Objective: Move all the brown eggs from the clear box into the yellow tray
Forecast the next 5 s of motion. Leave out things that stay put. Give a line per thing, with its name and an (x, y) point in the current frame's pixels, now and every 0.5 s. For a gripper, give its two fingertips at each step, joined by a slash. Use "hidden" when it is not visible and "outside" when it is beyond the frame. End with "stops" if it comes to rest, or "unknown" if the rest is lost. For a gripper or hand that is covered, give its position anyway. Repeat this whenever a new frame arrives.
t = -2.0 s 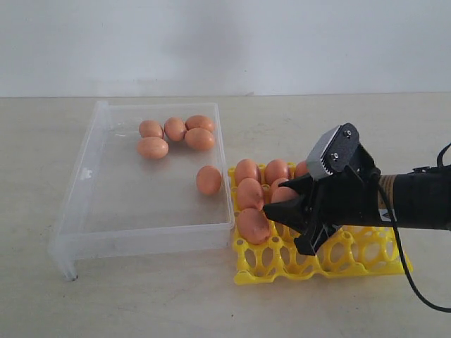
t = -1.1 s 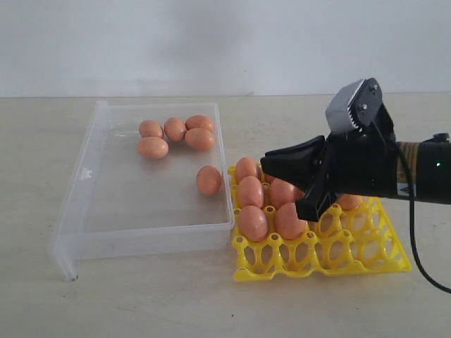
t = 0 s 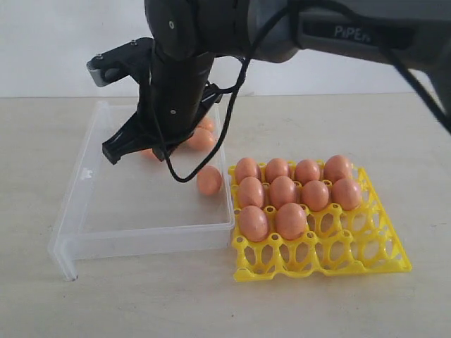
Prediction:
brown egg: (290, 220) (290, 220) (296, 220) stops
brown egg: (209, 180) (209, 180) (204, 182) (194, 177) (130, 136) hidden hidden hidden (351, 107) (338, 144) (325, 180)
brown egg: (152, 148) hidden hidden (161, 146) stops
clear plastic box: (147, 182) (147, 182) (153, 182) stops
yellow egg tray: (316, 223) (316, 223) (322, 222) (326, 221) stops
robot's right gripper: (159, 153)/(159, 153) (156, 168)/(191, 151) (185, 183)/(218, 171) (189, 190)/(216, 182) (113, 145)/(145, 128) (49, 72)/(93, 56) outside (365, 1)/(382, 6) (339, 103)/(350, 100) (309, 197)/(319, 179) (305, 194)/(316, 182)

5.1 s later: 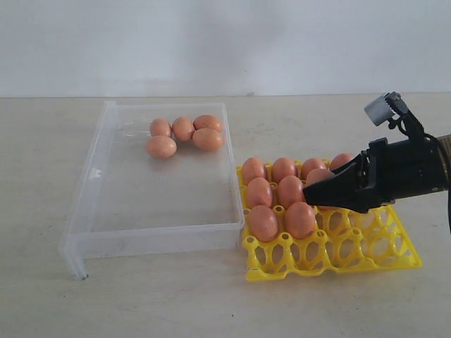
brown egg: (323, 187) (324, 196) (326, 204) (328, 210) (331, 215) stops
robot's right gripper: (306, 194)/(317, 183) (315, 197)/(329, 184) (312, 211)/(325, 199) (311, 212)/(326, 198) (317, 128)/(324, 124) (242, 81)/(242, 81) (289, 120)/(289, 120) (181, 172)/(181, 172) (165, 206)/(165, 206) (147, 184)/(147, 184) (73, 68)/(73, 68)

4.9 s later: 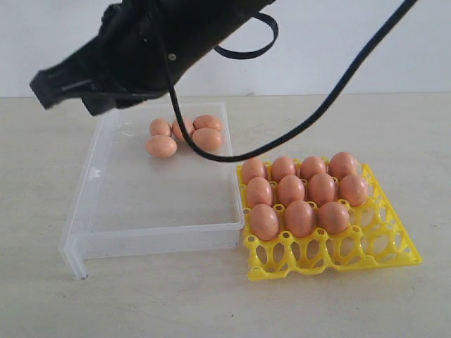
brown egg: (161, 146) (161, 146) (161, 146) (162, 146) (161, 142) (161, 138) (178, 122) (220, 88) (298, 128) (366, 196) (373, 194)
brown egg: (207, 139) (207, 139) (207, 139) (207, 140) (209, 145) (210, 151) (212, 155) (214, 157) stops
robot's right gripper: (84, 101)/(84, 101) (73, 85)/(73, 85) (163, 135)/(164, 134) (139, 166)/(149, 136) (158, 156)/(168, 128) (163, 154)/(177, 134) (112, 98)/(139, 86) (105, 124)/(137, 118) (308, 102)/(334, 102) (370, 193)/(403, 196) (357, 191)/(389, 193)

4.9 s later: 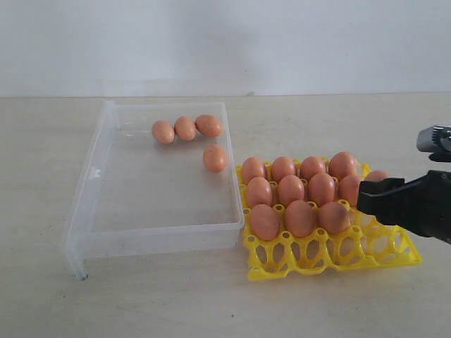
brown egg: (377, 189) (364, 204) hidden (365, 211) stops
brown egg: (215, 158) (215, 158) (215, 158) (215, 158) (215, 158) (215, 158) (215, 158) (214, 158) (210, 157) (206, 154) hidden
robot's right gripper: (363, 188)/(395, 189) (350, 203)/(380, 205) (343, 193)/(384, 197) (336, 83)/(337, 83) (208, 87)/(208, 87) (173, 129)/(173, 128) (168, 150)/(197, 137) (188, 152)/(216, 139) (192, 162)/(219, 149) (192, 159)/(217, 148) (109, 126)/(140, 113)

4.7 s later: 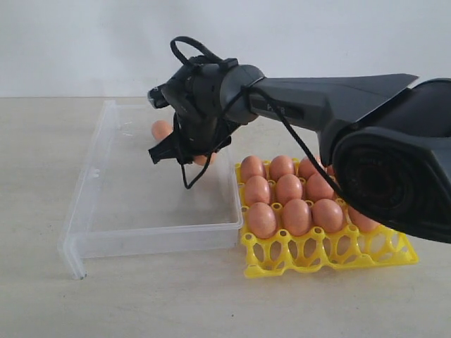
brown egg: (204, 153) hidden (241, 52) (308, 107) (248, 224) (257, 230) (260, 232) (259, 232) (259, 232) (260, 241) (261, 246)
robot's right gripper: (189, 157)/(214, 146) (74, 128)/(110, 115) (225, 56)/(260, 48) (286, 86)/(299, 88) (233, 236)/(248, 217) (249, 234)/(266, 213) (249, 248)/(265, 227) (252, 246)/(268, 226) (252, 243)/(270, 223) (249, 242)/(267, 224) (246, 231)/(273, 207)

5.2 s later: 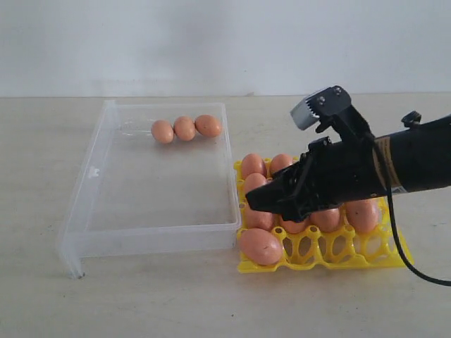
brown egg: (163, 132) (163, 132) (163, 132) (163, 132) (163, 132) (163, 132) (163, 132) (156, 133) (152, 132) hidden hidden
brown egg: (185, 128) (185, 128) (185, 128) (185, 128) (185, 128) (185, 128) (185, 128) (178, 130) (175, 130) hidden (198, 131)
brown egg: (209, 125) (209, 125) (209, 125) hidden hidden (209, 126) (211, 127) hidden hidden (220, 133) (221, 132)
robot's right gripper: (247, 200)/(272, 181) (256, 157)/(256, 157) (198, 91)/(198, 91) (194, 125)/(194, 125) (180, 129)/(200, 110) (186, 124)/(204, 103) (196, 136)/(216, 109) (209, 136)/(218, 123) (227, 127)/(227, 127) (187, 150)/(187, 150) (163, 143)/(171, 138)

